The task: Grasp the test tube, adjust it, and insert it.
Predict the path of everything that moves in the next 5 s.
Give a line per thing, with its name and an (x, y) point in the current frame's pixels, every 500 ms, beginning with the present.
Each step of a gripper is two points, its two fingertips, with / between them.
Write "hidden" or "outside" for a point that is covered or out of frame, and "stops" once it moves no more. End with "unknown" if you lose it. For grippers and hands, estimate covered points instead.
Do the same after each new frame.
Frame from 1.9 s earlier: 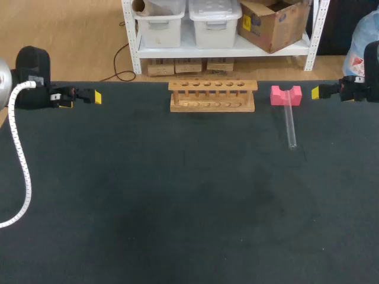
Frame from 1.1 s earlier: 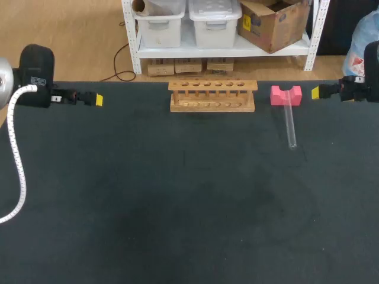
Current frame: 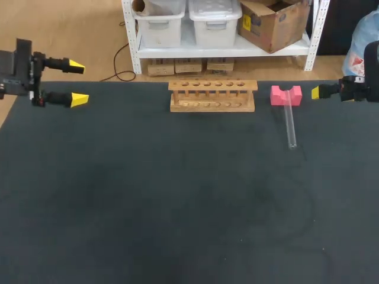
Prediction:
robot's left gripper: (84, 70)/(86, 96) (110, 69)/(109, 95) (117, 70)/(114, 94) stops
robot's right gripper: (314, 95)/(341, 97) (314, 95)/(341, 97) (314, 95)/(341, 97) (316, 90)/(344, 89) (315, 95)/(345, 93) (305, 97)/(338, 99) (293, 99)/(327, 102) (282, 106)/(316, 109) (274, 112)/(309, 116) (274, 118)/(308, 119) (273, 119)/(305, 119)

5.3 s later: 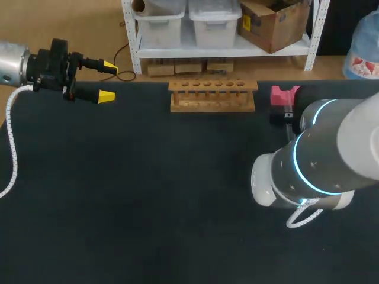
robot's right gripper: (275, 118)/(306, 118) (277, 119)/(307, 120) (282, 121)/(299, 121) (283, 121)/(298, 121) (285, 121)/(295, 121) (288, 121)/(295, 121) (289, 119)/(296, 119) (286, 110)/(294, 111) (271, 100)/(279, 101) (240, 100)/(248, 101) (223, 102)/(231, 103)

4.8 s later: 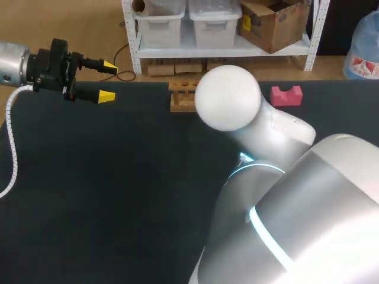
clear glass test tube: hidden hidden (222, 110) (221, 111) (221, 112) (223, 102) (228, 84) (233, 58) (235, 40) (239, 38) (238, 42)
robot's right gripper: (228, 102)/(236, 103) (221, 104)/(228, 104) (220, 107)/(227, 108) (217, 111)/(224, 112) (217, 112)/(224, 112) (218, 113)/(225, 113) (220, 97)/(228, 97) (228, 57)/(236, 58) (231, 37)/(238, 39) (232, 35)/(240, 37) (233, 42)/(241, 43)

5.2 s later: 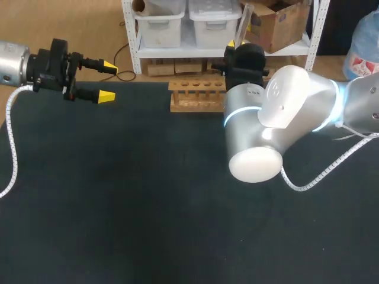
clear glass test tube: (238, 44) (239, 47) (239, 49) (238, 52) (236, 57) (234, 63) (234, 67) (233, 69) stops
robot's right gripper: (234, 43)/(241, 44) (235, 47)/(242, 48) (235, 49)/(242, 49) (235, 52)/(242, 52) (231, 58)/(238, 58) (230, 64)/(237, 65) (229, 69)/(236, 70) (230, 72)/(237, 73) (229, 72)/(236, 73) (224, 71)/(242, 73) (219, 70)/(250, 74)

